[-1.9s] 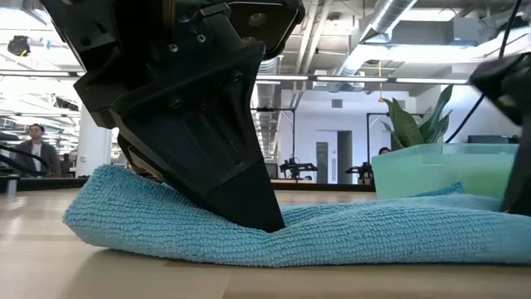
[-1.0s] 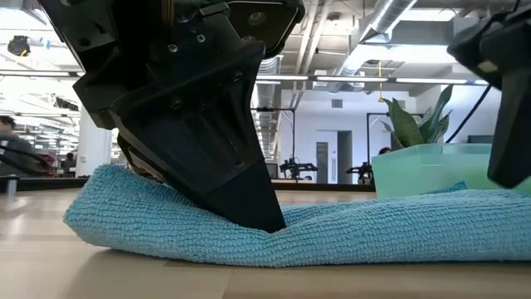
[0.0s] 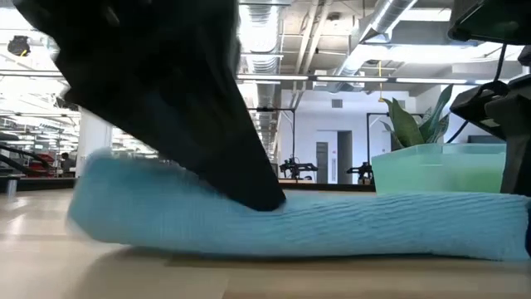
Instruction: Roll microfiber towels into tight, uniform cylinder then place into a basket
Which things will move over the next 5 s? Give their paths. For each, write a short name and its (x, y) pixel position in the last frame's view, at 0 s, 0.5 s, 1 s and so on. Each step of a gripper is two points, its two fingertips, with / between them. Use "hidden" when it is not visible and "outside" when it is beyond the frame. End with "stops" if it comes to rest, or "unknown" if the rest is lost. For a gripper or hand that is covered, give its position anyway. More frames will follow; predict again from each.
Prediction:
blue microfiber towel: (299, 216) (295, 215) (295, 215) (304, 218) (312, 222) (305, 224) (290, 220) (284, 177) (295, 199) (292, 174) (297, 186)
left gripper: (270, 208)/(274, 203) (176, 87)/(189, 78) (149, 126)/(181, 110) (134, 250)/(173, 204) (146, 261)/(170, 225) (95, 241)/(121, 219) (3, 208)/(55, 194) outside (104, 156)/(141, 162) (137, 52)/(171, 89) (253, 98)/(263, 120)
right gripper: (529, 254)/(506, 224) (529, 253)/(508, 224) (529, 252)/(508, 224) (529, 252)/(506, 224) (529, 250)/(520, 225) (529, 249)/(529, 226) outside outside outside outside outside

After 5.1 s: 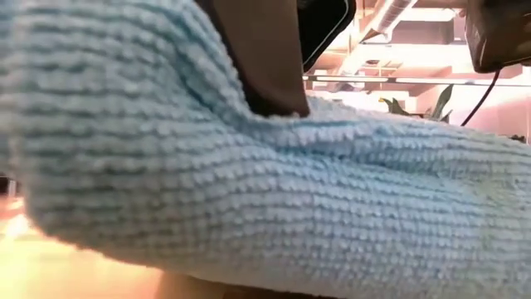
blue microfiber towel: (299, 191) (299, 191) (365, 166) (364, 173) (359, 205) (367, 233) (368, 244) (355, 247) (343, 241) (336, 233) (335, 234)
left gripper: (280, 116)/(284, 133) (199, 106)/(222, 120) (0, 266)/(0, 220) outside (455, 181)/(444, 170) (348, 226)/(344, 214) (273, 255)/(273, 243) (240, 259)/(248, 244) (216, 260)/(231, 241) (206, 258)/(224, 239) (207, 257)/(224, 239)

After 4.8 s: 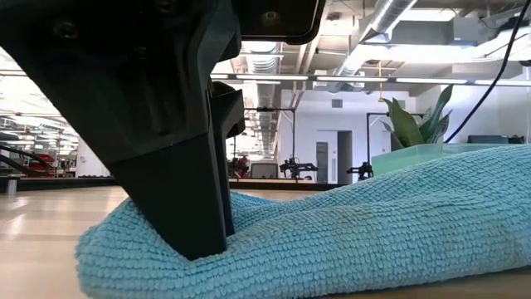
blue microfiber towel: (336, 233) (333, 236) (332, 239) (339, 222) (340, 218) (340, 218) (340, 218) (340, 221) (303, 218) (299, 222) (295, 226)
left gripper: (207, 257)/(224, 239) (207, 256)/(225, 239) (206, 259)/(224, 239) (166, 201)/(187, 185) (167, 201)/(194, 174) (181, 220)/(214, 177) (194, 239)/(234, 180) (191, 254)/(211, 221) (98, 216)/(141, 198) (101, 220)/(147, 201) (104, 223)/(154, 203)
right gripper: outside (527, 218)/(506, 208) (529, 235)/(514, 215) (529, 251)/(527, 220) (529, 253)/(529, 220) (529, 253)/(528, 220) (529, 253)/(527, 220) (529, 253)/(526, 220) outside outside outside

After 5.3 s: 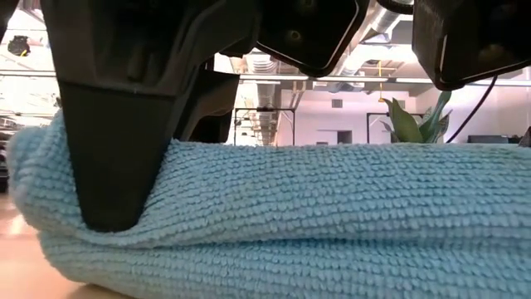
blue microfiber towel: (295, 228) (277, 182) (271, 167) (280, 197) (315, 213) (334, 231) (324, 244) (324, 239) (324, 234) stops
left gripper: (110, 230)/(158, 208) outside outside outside outside (173, 208)/(211, 186) (151, 264)/(194, 233) (157, 265)/(192, 236) (173, 265)/(192, 244) (178, 266)/(191, 248) (178, 266)/(192, 248)

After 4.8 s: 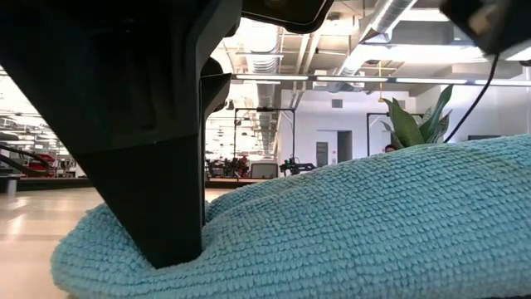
blue microfiber towel: (324, 233) (324, 238) (324, 234) (332, 219) (328, 212) stops
left gripper: (178, 266)/(192, 248) (178, 266)/(192, 248) (176, 267)/(192, 248) (206, 256)/(218, 233) (185, 83)/(200, 77) (159, 30)/(165, 25) (117, 70)/(124, 63) (76, 110)/(83, 100) (139, 58)/(147, 52) (197, 55)/(201, 51) (235, 100)/(231, 96)

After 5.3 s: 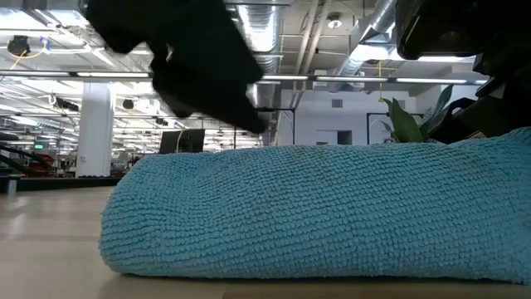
blue microfiber towel: (328, 212) (338, 212) (369, 177) (407, 132) (438, 88) (449, 70) (453, 83) (457, 97) (463, 124) (470, 152) (473, 166)
left gripper: (260, 130)/(251, 126) (272, 214)/(262, 194) (332, 179)/(314, 170) (391, 123)/(370, 127) (414, 86)/(396, 92) (411, 79)/(394, 83) (410, 83)/(396, 87) (410, 89)/(397, 92) (419, 124)/(405, 125) (427, 159)/(414, 158) (431, 178)/(418, 175)
right gripper: outside outside outside outside (527, 107)/(521, 104) (518, 84)/(502, 82) (505, 101)/(493, 96) (494, 119)/(485, 111) (509, 142)/(497, 136) (523, 166)/(510, 161) (529, 179)/(516, 174)

